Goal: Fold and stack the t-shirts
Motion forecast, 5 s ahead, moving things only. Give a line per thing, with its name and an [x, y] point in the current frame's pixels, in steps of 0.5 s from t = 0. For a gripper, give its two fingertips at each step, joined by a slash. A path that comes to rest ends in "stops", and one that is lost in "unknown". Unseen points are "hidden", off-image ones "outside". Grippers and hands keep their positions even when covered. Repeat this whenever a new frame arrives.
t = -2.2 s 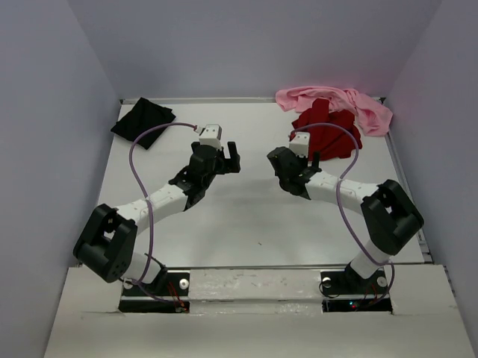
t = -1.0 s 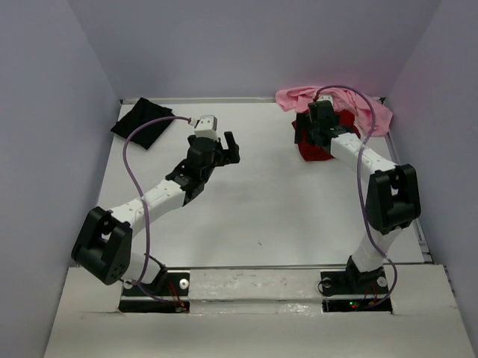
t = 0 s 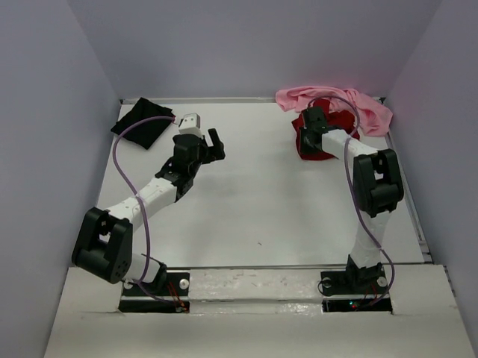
red t-shirt: [325, 133] [295, 148] [264, 161] [282, 171] [283, 168] [276, 183] [277, 213] stops
robot's left gripper: [199, 147]/[221, 144] [195, 147]/[217, 144] [186, 148]/[209, 143] [193, 160]/[213, 155] [192, 167]/[211, 160] [186, 163]/[205, 156] [192, 168]/[211, 162] [215, 192]/[234, 189] [220, 222]/[239, 219] [235, 237]/[255, 234] [241, 235]/[241, 235]
robot's right gripper: [308, 152]/[308, 152] [277, 120]/[277, 120] [287, 85]/[287, 85] [281, 134]/[281, 134] [278, 129]/[278, 129] [311, 102]/[315, 96] [284, 150]/[306, 150] [291, 172]/[314, 172] [290, 168]/[312, 168] stops

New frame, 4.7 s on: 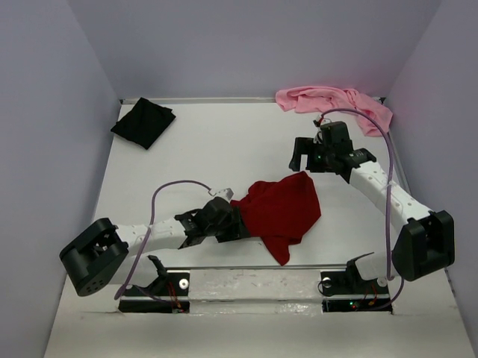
red t-shirt: [277, 213] [276, 213] [271, 210] [262, 193] [255, 184] [253, 184] [242, 173] [235, 170] stops
robot's left gripper: [239, 236]/[249, 235] [240, 224]/[240, 224] [249, 180]/[249, 180] [242, 129]/[242, 129] [236, 113]/[236, 113] [234, 116]/[234, 116] [224, 99]/[224, 99] [223, 90]/[223, 90] [223, 91]/[223, 91] stops
robot's right gripper: [290, 166]/[313, 166] [289, 179]/[310, 180] [293, 189]/[313, 190] [287, 200]/[305, 203] [270, 217]/[284, 219] [251, 225]/[266, 226] [259, 196]/[277, 195] [261, 207]/[280, 206] [262, 204]/[282, 201] [264, 195]/[281, 193] [270, 197]/[270, 197]

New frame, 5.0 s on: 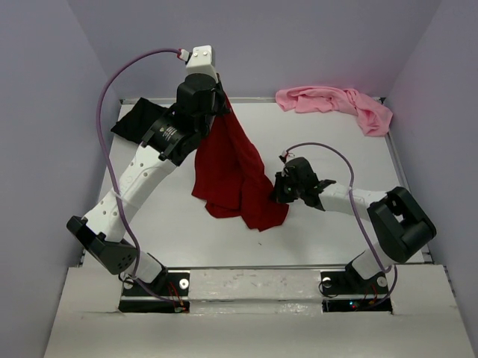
red t-shirt: [233, 170] [234, 171] [234, 171] [234, 171] [234, 171] [240, 167] [240, 154] [246, 156] [263, 181] [236, 273] [248, 276]
robot's left gripper: [221, 93]/[221, 93] [221, 95]/[221, 95] [219, 95]/[219, 95] [218, 95]/[218, 95] [218, 95]/[218, 95] [209, 100]/[209, 100] [169, 102]/[169, 102] [153, 113]/[153, 113] [143, 139]/[143, 139] [79, 224]/[79, 224] [111, 201]/[111, 201]
robot's right gripper: [270, 197]/[270, 197] [270, 190]/[277, 189] [269, 193]/[279, 192] [271, 194]/[280, 193] [273, 195]/[273, 195] [292, 153]/[292, 153] [311, 116]/[311, 116] [334, 91]/[334, 91] [361, 153]/[361, 153] [409, 254]/[409, 254] [420, 237]/[420, 237]

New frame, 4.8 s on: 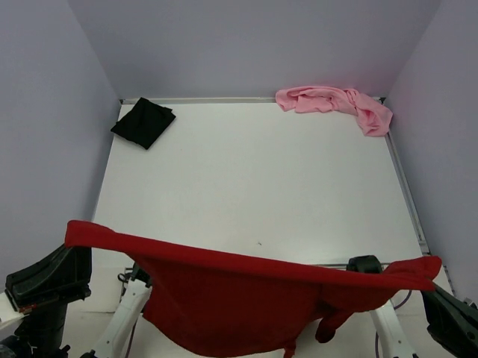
red t-shirt: [240, 293] [258, 250] [272, 230] [268, 225] [258, 213] [257, 204] [256, 195] stops
robot's left gripper: [87, 224]/[87, 224] [151, 179]/[151, 179] [171, 169]/[171, 169] [186, 157]/[186, 157] [196, 135]/[196, 135] [202, 129]/[202, 129] [203, 137]/[203, 137] [198, 133]/[198, 133] [197, 128]/[197, 128] [196, 131]/[196, 131] [191, 132]/[191, 132]
robot's right gripper: [434, 270]/[434, 270] [376, 192]/[376, 192] [355, 168]/[355, 168] [336, 154]/[336, 154] [328, 142]/[328, 142] [325, 126]/[325, 126] [319, 128]/[319, 128] [318, 130]/[318, 130] [314, 130]/[314, 130] [309, 131]/[309, 131] [308, 131]/[308, 131]

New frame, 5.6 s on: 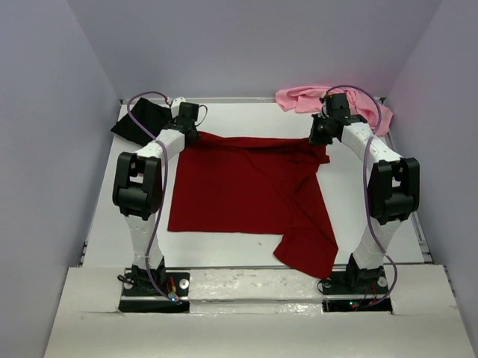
robot's left gripper: [187, 138]/[187, 138] [180, 139]/[180, 139] [182, 139]/[182, 139] [181, 139]/[181, 139] [182, 141]/[182, 141] [184, 151]/[184, 151] [184, 156]/[184, 156] [171, 152]/[191, 143] [184, 144]/[204, 136] [204, 142]/[204, 142] [206, 141]/[206, 141]
robot's right gripper: [308, 143]/[308, 143] [313, 146]/[313, 146] [318, 145]/[318, 145] [319, 145]/[319, 145] [319, 160]/[319, 160] [321, 164]/[321, 164] [315, 172]/[322, 174] [315, 162]/[331, 166] [314, 150]/[328, 155] [304, 150]/[315, 154] [301, 149]/[311, 153]

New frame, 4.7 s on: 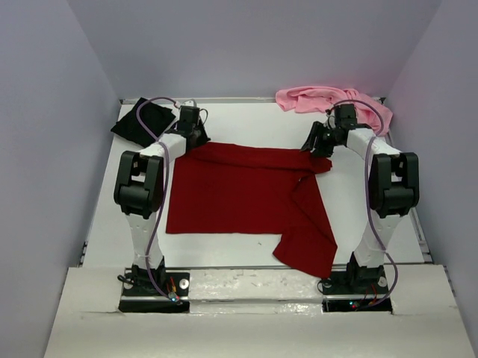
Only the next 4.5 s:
robot's left gripper: [205, 140]/[205, 140] [207, 140]/[207, 140] [212, 144]/[212, 144] [214, 147]/[214, 147] [213, 149]/[213, 149] [204, 145]/[204, 145] [204, 143]/[204, 143] [226, 135]/[229, 134] [251, 143]/[268, 145] [248, 140]/[264, 143]
robot's right gripper: [302, 150]/[311, 154] [300, 149]/[310, 153] [300, 150]/[310, 155] [300, 150]/[310, 155] [300, 151]/[311, 156] [302, 153]/[310, 156] [305, 144]/[317, 147] [302, 154]/[315, 157] [301, 165]/[315, 168] [301, 165]/[315, 167]

